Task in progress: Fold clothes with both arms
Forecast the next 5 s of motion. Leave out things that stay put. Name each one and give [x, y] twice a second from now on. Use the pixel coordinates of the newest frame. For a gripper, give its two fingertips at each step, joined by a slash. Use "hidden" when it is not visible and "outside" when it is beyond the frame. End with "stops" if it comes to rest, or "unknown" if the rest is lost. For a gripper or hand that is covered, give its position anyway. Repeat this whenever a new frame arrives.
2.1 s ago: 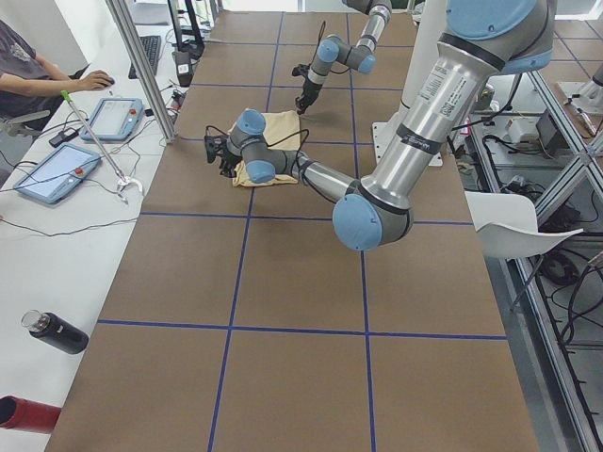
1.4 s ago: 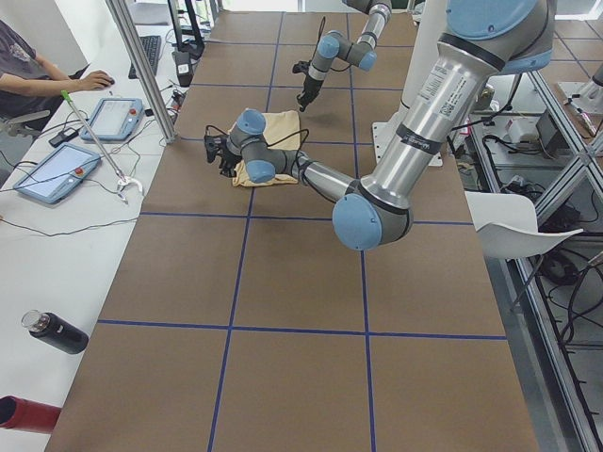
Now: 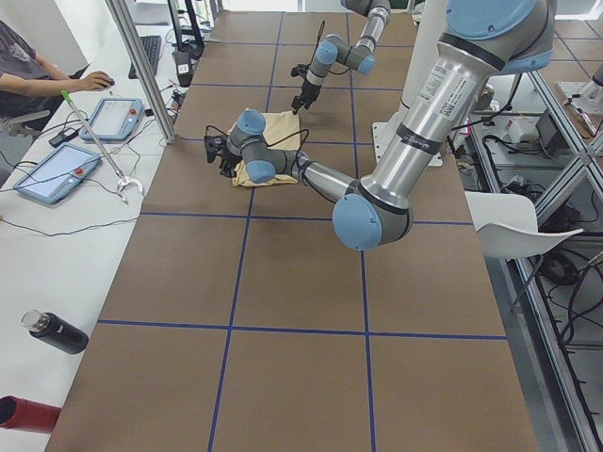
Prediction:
pale yellow garment: [268, 148] [268, 148] [268, 148] [268, 148] [281, 142] [296, 135] [318, 130] [332, 127] stops
robot's left gripper: [223, 174]/[222, 168] [223, 174]/[222, 169] [223, 175]/[222, 169] [223, 174]/[222, 168] [223, 172]/[222, 167] [227, 167]/[226, 161] [238, 153]/[237, 148] [268, 145]/[265, 135] [298, 156]/[294, 147] [320, 165]/[316, 156] [326, 164]/[322, 155]
robot's right gripper: [295, 114]/[305, 109] [294, 115]/[304, 111] [295, 116]/[302, 113] [299, 115]/[299, 115] [304, 111]/[304, 111] [340, 106]/[341, 106] [380, 107]/[380, 107] [379, 107]/[383, 100] [329, 100]/[340, 94] [291, 89]/[304, 83] [284, 89]/[297, 83]

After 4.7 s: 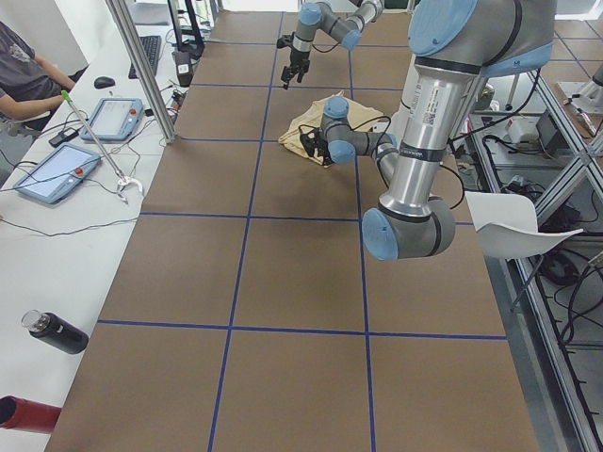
pale yellow garment: [332, 127] [332, 127] [332, 127] [332, 127] [332, 127] [332, 127] [322, 132] [310, 139] [300, 144] stops
robot's left gripper: [324, 164]/[320, 156] [328, 164]/[324, 156] [332, 165]/[328, 158] [332, 167]/[328, 159] [331, 168]/[328, 161] [331, 167]/[328, 163] [326, 163]/[326, 163] [292, 160]/[292, 160] [248, 155]/[248, 154] [238, 152]/[237, 143] [238, 157]/[238, 148]
robot's right gripper: [286, 89]/[299, 83] [284, 89]/[296, 83] [284, 89]/[296, 83] [284, 91]/[296, 84] [283, 90]/[296, 84] [283, 89]/[296, 83] [283, 89]/[296, 82] [285, 86]/[297, 79] [288, 85]/[300, 78] [304, 100]/[315, 94] [330, 116]/[333, 106]

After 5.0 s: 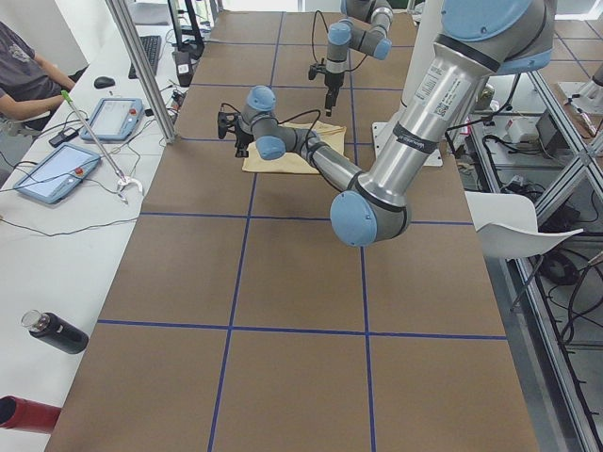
robot's right gripper: [328, 116]/[333, 106] [339, 124]/[334, 113] [342, 130]/[337, 121] [344, 131]/[340, 123] [343, 130]/[341, 126] [340, 126]/[340, 126] [345, 122]/[345, 122] [346, 123]/[345, 122] [340, 128]/[340, 120] [332, 131]/[342, 121] [330, 130]/[343, 122]

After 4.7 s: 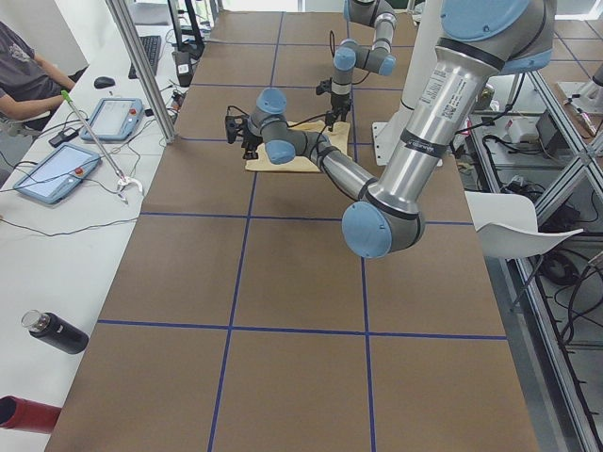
robot's left gripper: [246, 158]/[244, 148] [246, 158]/[245, 148] [246, 158]/[245, 147] [246, 158]/[245, 147] [256, 152]/[253, 142] [295, 150]/[289, 132] [335, 155]/[324, 136] [349, 164]/[338, 150] [354, 167]/[345, 155] [355, 165]/[348, 157] [351, 156]/[351, 156]

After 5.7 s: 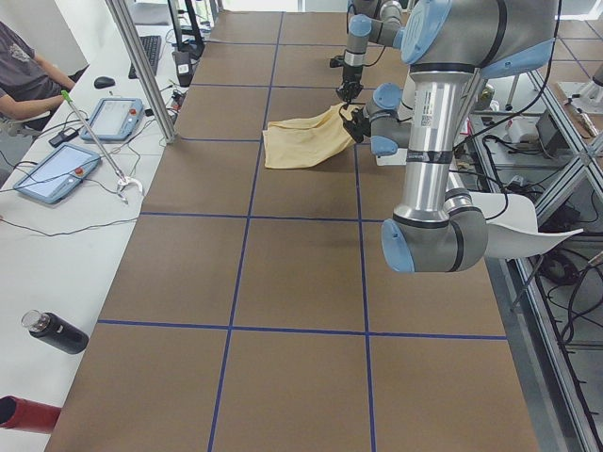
pale yellow garment: [307, 139] [299, 142] [291, 144] [286, 145] [281, 147] stops
robot's left gripper: [358, 131]/[358, 131] [325, 118]/[325, 118] [281, 130]/[281, 130] [252, 151]/[252, 151] [235, 167]/[228, 153] [233, 173]/[230, 150] [226, 210]/[235, 187] [197, 261]/[218, 238] [199, 287]/[221, 262] [228, 296]/[248, 269] [245, 289]/[261, 261]
robot's right gripper: [345, 109]/[346, 109] [316, 102]/[317, 102] [287, 110]/[288, 110] [270, 120]/[272, 120] [236, 101]/[253, 97] [239, 87]/[254, 82] [251, 55]/[260, 49] [264, 22]/[267, 14] [277, 8]/outside [284, 10]/[285, 2] [296, 10]/[296, 3]

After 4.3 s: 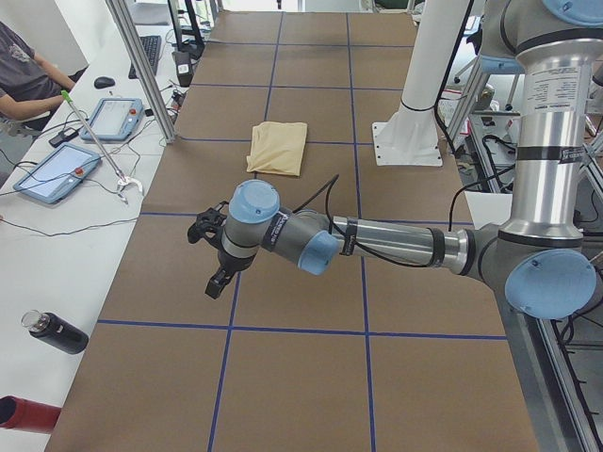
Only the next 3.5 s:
robot's left gripper: [216, 294]/[237, 268] [239, 293]/[257, 264] [248, 286]/[265, 257] [252, 288]/[268, 259] [251, 289]/[266, 260] [249, 286]/[265, 257] [255, 298]/[267, 267] [262, 311]/[270, 278]
robot's right gripper: [281, 9]/[282, 1] [290, 11]/[290, 3] [300, 9]/[300, 1] stops

